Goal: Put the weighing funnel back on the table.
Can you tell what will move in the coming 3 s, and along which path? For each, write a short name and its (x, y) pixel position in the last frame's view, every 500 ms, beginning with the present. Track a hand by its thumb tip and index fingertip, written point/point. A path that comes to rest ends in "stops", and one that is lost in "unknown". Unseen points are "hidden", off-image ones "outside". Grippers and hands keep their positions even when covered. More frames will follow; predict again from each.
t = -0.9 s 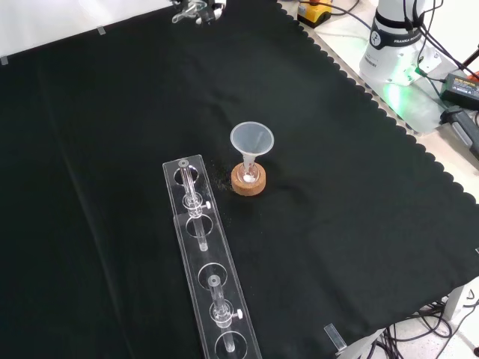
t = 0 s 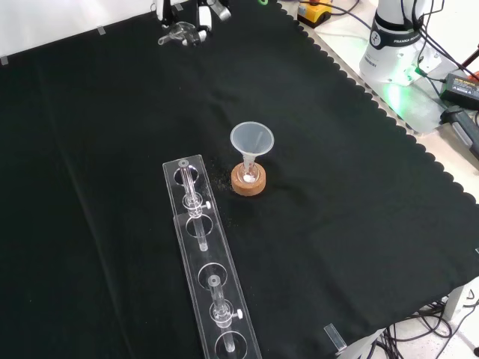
small glass weighing funnel: (178, 33) (169, 31) (175, 62) (179, 86) (177, 93) (174, 98) (174, 98)
white and black robot hand: (198, 40)/(168, 28) (188, 39)/(159, 26) (191, 67)/(165, 57) (196, 88)/(165, 78) (196, 91)/(155, 78) (200, 90)/(148, 75) (220, 74)/(156, 63)

